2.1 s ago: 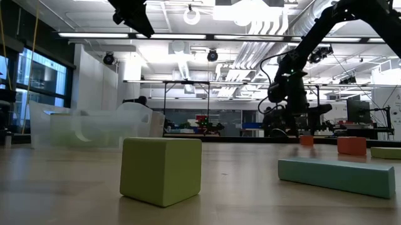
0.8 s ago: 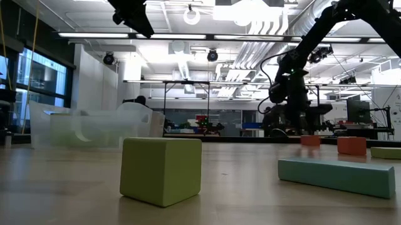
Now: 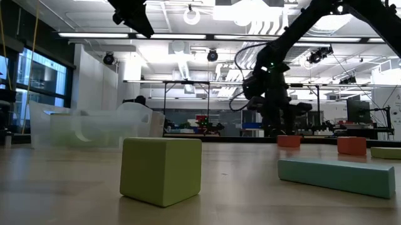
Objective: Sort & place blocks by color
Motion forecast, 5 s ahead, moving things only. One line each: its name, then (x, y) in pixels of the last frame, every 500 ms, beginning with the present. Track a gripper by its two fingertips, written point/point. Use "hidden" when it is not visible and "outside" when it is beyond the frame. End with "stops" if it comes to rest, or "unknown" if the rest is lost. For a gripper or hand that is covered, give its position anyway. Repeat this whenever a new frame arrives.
orange rectangular block: (289, 141) (273, 142) (270, 142) (267, 142) (264, 142) (243, 124) (222, 106) (196, 61) (189, 38) (187, 37) (184, 34)
robot's left gripper: (151, 35)/(153, 35) (151, 35)/(153, 35) (151, 35)/(153, 35) (151, 35)/(153, 35) (151, 35)/(153, 35) (151, 35)/(153, 35) (151, 35)/(153, 34) (153, 34)/(156, 33) (161, 26)/(164, 21) (164, 23)/(168, 14) (169, 31)/(177, 17)
robot's right gripper: (280, 134)/(289, 134) (263, 134)/(272, 135) (250, 129)/(263, 132) (256, 132)/(269, 132) (264, 143)/(277, 143) (266, 146)/(273, 146) (230, 119)/(236, 120) (195, 67)/(200, 70) (189, 44)/(192, 48) (189, 43)/(192, 47) (185, 41)/(188, 44)

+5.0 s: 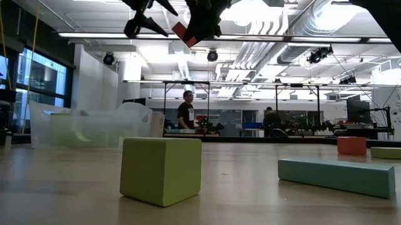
orange rectangular block: (184, 34) (184, 34) (185, 35) (185, 36) (185, 37) (185, 37) (187, 34) (194, 38) (196, 38) (191, 33) (187, 30)
robot's left gripper: (169, 31)/(177, 17) (178, 37)/(186, 24) (183, 40)/(190, 27) (186, 35)/(188, 31) (187, 33)/(188, 31) (186, 34)/(187, 31) (186, 35)/(189, 28) (186, 31)/(189, 24) (186, 32)/(191, 20) (183, 35)/(188, 23) (184, 34)/(188, 22)
robot's right gripper: (185, 41)/(188, 44) (185, 41)/(188, 44) (185, 41)/(188, 44) (186, 42)/(188, 45) (188, 44)/(191, 46) (188, 44)/(191, 45) (190, 41)/(193, 40) (199, 47)/(201, 45) (201, 46)/(204, 45) (198, 43)/(201, 41) (191, 38)/(194, 37)

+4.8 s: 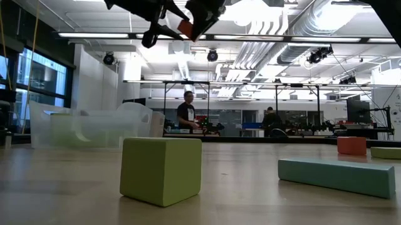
orange rectangular block: (188, 30) (186, 30) (187, 31) (187, 32) (186, 34) (180, 42) (174, 51) (163, 61) (151, 69) (137, 79) (130, 91)
robot's left gripper: (184, 34)/(189, 22) (185, 31)/(188, 24) (186, 29)/(187, 27) (187, 28)/(187, 27) (187, 29)/(187, 27) (183, 35)/(184, 34) (175, 45)/(176, 44) (163, 57)/(164, 57) (151, 66)/(152, 65) (138, 75)/(139, 74) (129, 84)/(129, 84)
robot's right gripper: (193, 39)/(196, 38) (190, 38)/(192, 36) (189, 38)/(193, 37) (189, 38)/(193, 36) (187, 37)/(193, 36) (194, 41)/(200, 39) (205, 47)/(212, 45) (205, 48)/(213, 48) stops

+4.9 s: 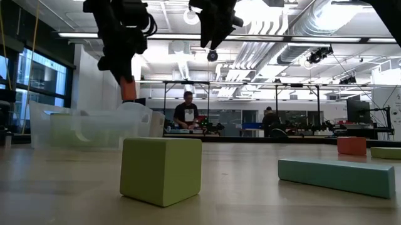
orange rectangular block: (128, 88) (140, 100) hidden hidden hidden hidden hidden hidden hidden hidden hidden
robot's left gripper: (128, 83)/(129, 83) (140, 96)/(140, 95) (148, 116)/(149, 115) (147, 121)/(149, 121) (140, 120)/(144, 120) (160, 89)/(164, 88) (167, 64)/(170, 61) (153, 50)/(157, 46) (143, 33)/(148, 27) (135, 18)/(137, 9) (135, 14)/(135, 5)
robot's right gripper: (203, 47)/(212, 49) (202, 47)/(211, 49) (202, 47)/(211, 49) (202, 47)/(212, 50) (218, 47)/(229, 52) (231, 44)/(239, 48) (231, 43)/(238, 46) (233, 42)/(239, 49) (227, 37)/(234, 47) (231, 17)/(246, 32) (254, 37)/(274, 52)

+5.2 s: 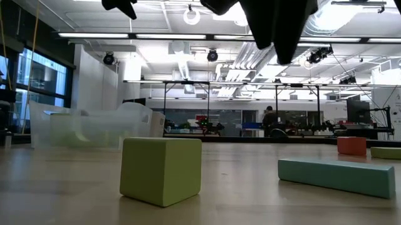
long teal block: (336, 178) (336, 178) (336, 178) (336, 178) (329, 179) (327, 177) (321, 162) (324, 110) (330, 48) (383, 1) hidden
robot's right gripper: (268, 50)/(287, 63) (307, 112)/(319, 114) (318, 140)/(329, 136) (377, 186)/(374, 165) (396, 216)/(384, 191) (381, 190)/(378, 179) (383, 182)/(383, 173) (357, 136)/(361, 134) (366, 53)/(372, 56) outside outside

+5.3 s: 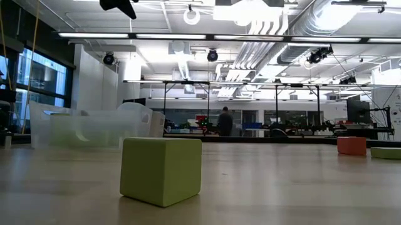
robot's left gripper: (135, 13)/(137, 4) (135, 13)/(137, 4) (136, 15)/(138, 6) (137, 18)/(139, 8) (137, 18)/(139, 9) (137, 18)/(139, 9) (128, 23)/(129, 16) (127, 24)/(129, 17) (119, 31)/(124, 23) (122, 14)/outside (124, 9)/outside
robot's right gripper: outside outside outside outside outside outside outside outside outside outside (389, 9)/(395, 17)

